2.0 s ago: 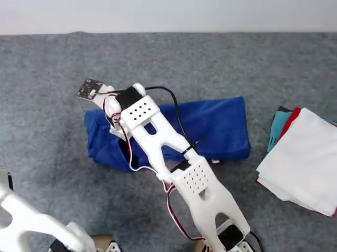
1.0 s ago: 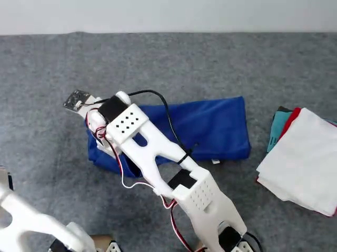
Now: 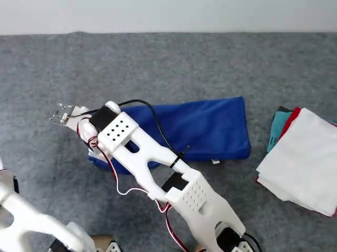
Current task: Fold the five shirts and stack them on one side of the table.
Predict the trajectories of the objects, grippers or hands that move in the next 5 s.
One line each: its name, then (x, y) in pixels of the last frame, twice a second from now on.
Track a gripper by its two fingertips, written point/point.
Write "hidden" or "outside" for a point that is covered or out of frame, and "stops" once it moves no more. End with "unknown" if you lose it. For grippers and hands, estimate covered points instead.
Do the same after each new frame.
right gripper: (115, 157)/(118, 153) (113, 145)/(115, 141) (126, 135)/(129, 131) (130, 131)/(133, 127) (134, 131)/(137, 128) (146, 143)/(150, 140) (152, 151)/(156, 149) (134, 148)/(137, 145) (153, 128)/(156, 125) (199, 117)/(208, 115) (225, 125)/(234, 123)

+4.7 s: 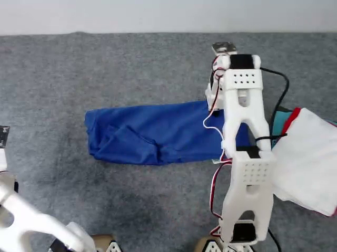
blue shirt: (167, 132) (167, 132) (161, 133) (146, 133) (134, 134) (130, 134) (130, 134) (130, 135) stops
left gripper: (13, 194)/(8, 193) (13, 194)/(8, 193) (14, 193)/(9, 192) (18, 191)/(13, 190) (22, 190)/(16, 189) (24, 191)/(19, 190) stops
right gripper: (219, 119)/(231, 117) (229, 128)/(237, 127) (218, 133)/(223, 132) (175, 129)/(179, 126) (139, 131)/(143, 128) (115, 137)/(121, 130) (122, 132)/(130, 124) (139, 138)/(143, 135) (113, 147)/(117, 143) (115, 128)/(118, 124) (103, 124)/(105, 120)

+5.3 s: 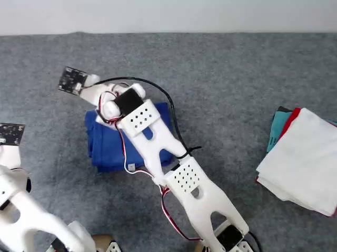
blue shirt: (130, 137) (130, 137) (130, 137) (130, 137) (130, 137) (174, 130) (198, 125) (198, 123) (190, 125) stops
left gripper: (24, 191)/(19, 190) (26, 194)/(21, 193) (31, 196)/(26, 195) stops
right gripper: (114, 120)/(116, 115) (138, 124)/(142, 121) (161, 142)/(166, 140) (148, 160)/(153, 157) (151, 164)/(156, 161) (209, 136)/(213, 133) (230, 122)/(234, 119) (193, 120)/(198, 117) (157, 133)/(161, 130) (163, 140)/(167, 136) (180, 144)/(184, 141)

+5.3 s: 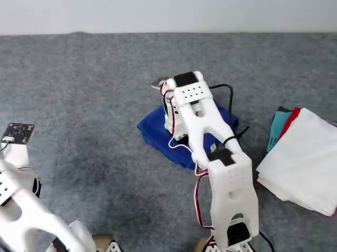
blue shirt: (188, 125) (188, 125) (188, 125) (190, 124) (192, 120) (195, 116) (219, 118) (257, 125) (296, 131) (310, 148) (316, 155)
right gripper: (190, 146)/(194, 143) (186, 132)/(195, 133) (174, 128)/(189, 133) (183, 126)/(188, 129) (190, 120)/(196, 122) (198, 114)/(203, 116) (222, 118)/(228, 119) (258, 128)/(263, 129) (293, 138)/(298, 139) (308, 151)/(313, 152) (318, 157)/(325, 158)

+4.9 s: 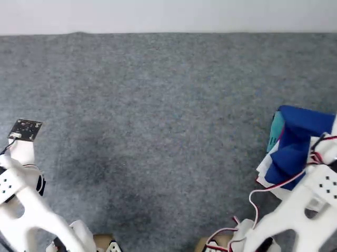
blue shirt: (315, 154) (318, 157) (318, 157) (318, 157) (317, 158) (316, 159) (315, 159) (314, 159) (313, 159) (315, 159) (317, 161)
left gripper: (37, 197)/(32, 196) (37, 197)/(32, 196) (37, 197)/(32, 196) (37, 197)/(32, 196) (39, 199)/(34, 198) (42, 201)/(36, 200) (45, 199)/(39, 197) (47, 197)/(42, 195) stops
right gripper: (317, 156)/(322, 157) (324, 159)/(334, 160) (302, 152)/(314, 153) (284, 152)/(296, 153) (282, 157)/(292, 157) (285, 163)/(293, 162) (285, 164)/(291, 163) (283, 166)/(288, 164) (291, 159)/(297, 158) (315, 151)/(320, 150) (332, 154)/(336, 153)

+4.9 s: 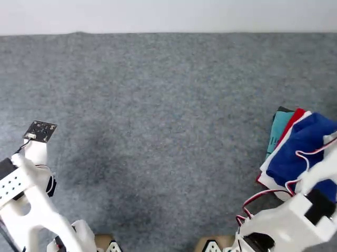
left gripper: (47, 197)/(42, 195) (47, 197)/(42, 195) (47, 197)/(42, 195) (47, 197)/(42, 195) (47, 197)/(42, 195) (47, 197)/(42, 196) (48, 198)/(43, 196) (50, 188)/(45, 187) (58, 174)/(53, 174) (90, 156)/(85, 156) (96, 161)/(90, 162)
right gripper: (332, 154)/(336, 153) outside outside outside (307, 143)/(313, 142) (317, 158)/(323, 157) (327, 173)/(333, 172) (292, 174)/(298, 174) (251, 172)/(256, 173) (231, 173)/(236, 174) (219, 169)/(224, 169)

